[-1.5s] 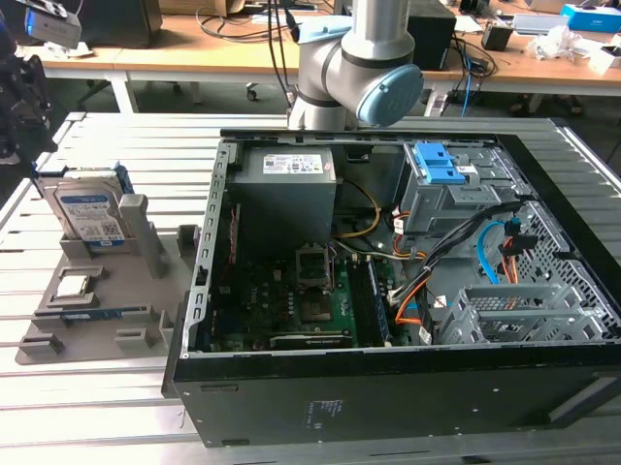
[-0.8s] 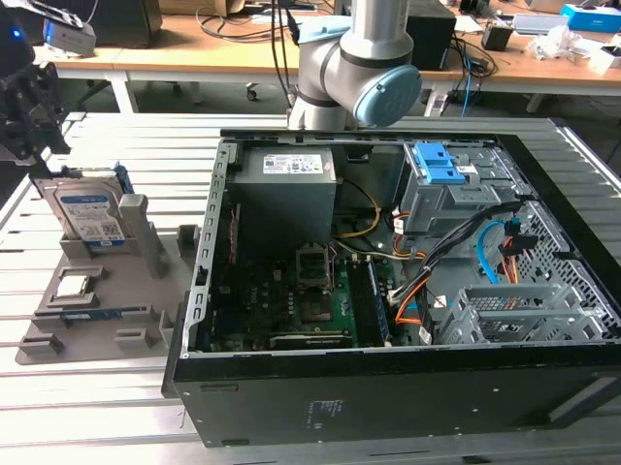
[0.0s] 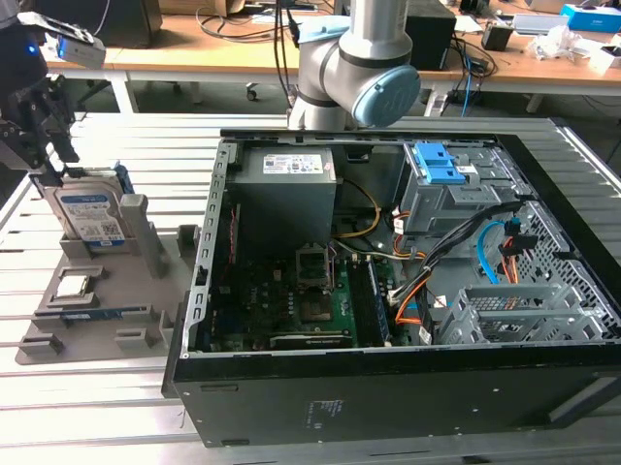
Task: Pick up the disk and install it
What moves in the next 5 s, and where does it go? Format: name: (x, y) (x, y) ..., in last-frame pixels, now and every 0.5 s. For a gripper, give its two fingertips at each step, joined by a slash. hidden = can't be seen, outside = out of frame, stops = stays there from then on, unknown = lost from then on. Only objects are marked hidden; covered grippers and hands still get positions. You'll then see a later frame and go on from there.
black two-finger gripper: (53, 186)/(73, 161) (58, 191)/(77, 166) (63, 197)/(81, 171) (67, 202)/(84, 177) (72, 207)/(88, 182) (73, 208)/(89, 183) (74, 207)/(85, 188) stops

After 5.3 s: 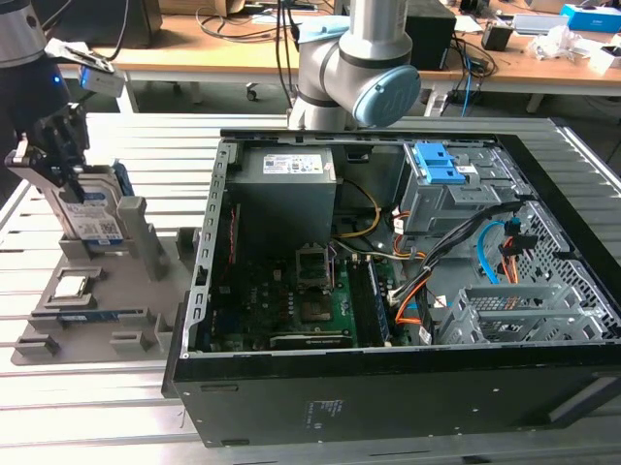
hard disk in blue caddy: (92, 208) (90, 205) (88, 201) (87, 196) (85, 192) (82, 186) (80, 180) (77, 175) (74, 169) (71, 163) (68, 158)
black two-finger gripper: (74, 201)/(81, 187) (72, 198)/(79, 184) (70, 194)/(77, 180) (67, 189)/(74, 174) (64, 183)/(71, 169) (60, 177)/(68, 163) (57, 171)/(65, 157) (54, 165)/(62, 150) (50, 159)/(58, 144) (47, 153)/(56, 138) (44, 147)/(53, 132)

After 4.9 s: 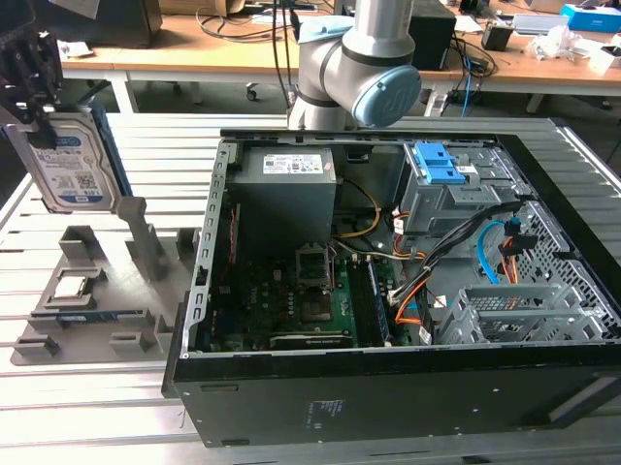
hard disk in blue caddy: (69, 159) (66, 154) (64, 148) (60, 141) (56, 132) (53, 124) (50, 118) (45, 106) (40, 95) (35, 84) (30, 74)
black two-finger gripper: (45, 148)/(53, 134) (42, 142)/(50, 128) (38, 136)/(47, 121) (34, 128)/(43, 113) (29, 118)/(39, 104) (25, 111)/(35, 97) (21, 104)/(31, 90) (15, 91)/(24, 78) (8, 80)/(19, 67) (3, 67)/(13, 55) (1, 56)/(8, 43)

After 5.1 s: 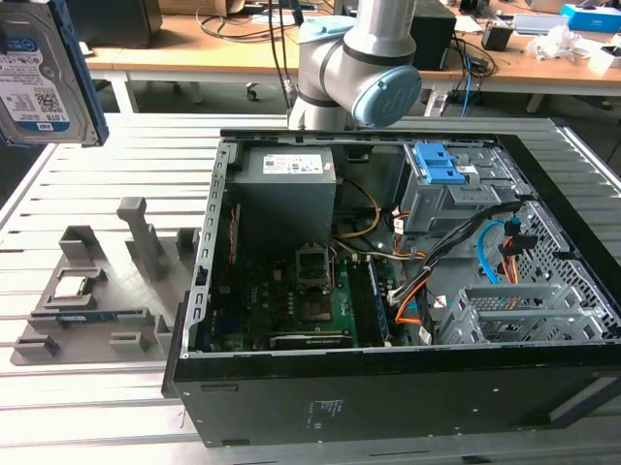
hard disk in blue caddy: (29, 72) (22, 57) (16, 43) (11, 27) (7, 14) (4, 6) (6, 4) (9, 4) (15, 4) (30, 7) (45, 10)

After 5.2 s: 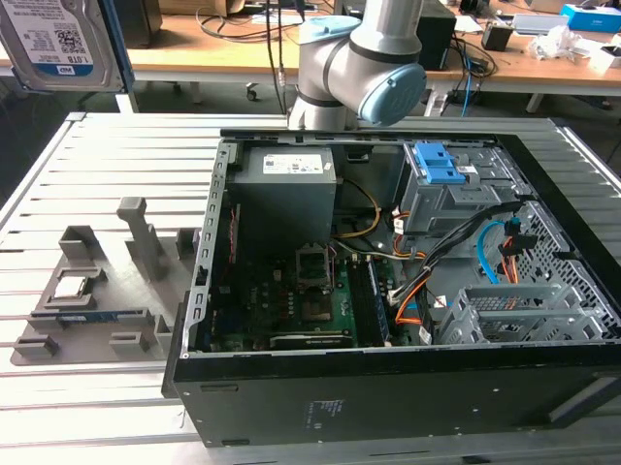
hard disk in blue caddy: (51, 12) (65, 17) (79, 22) (92, 27) (106, 32) (118, 36) (130, 40) (142, 45) (158, 49) (174, 53) (190, 58)
black two-finger gripper: outside outside outside outside (78, 7)/(84, 0) (91, 12)/(97, 4) (104, 16)/(110, 7) (116, 21)/(122, 11) (135, 27)/(140, 15) (153, 32)/(158, 20) (172, 37)/(175, 25)

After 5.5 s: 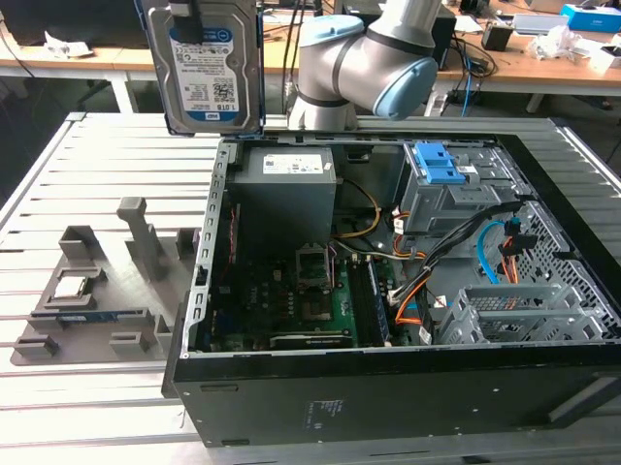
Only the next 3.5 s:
hard disk in blue caddy: (206, 62) (217, 62) (228, 63) (238, 63) (250, 63) (262, 63) (273, 64) (282, 64)
black two-finger gripper: (190, 43)/(193, 30) (202, 43)/(204, 30) (213, 43)/(216, 31) (225, 44)/(227, 31) (237, 44)/(238, 31) (248, 45)/(250, 32) (260, 45)/(261, 32) (270, 46)/(271, 33)

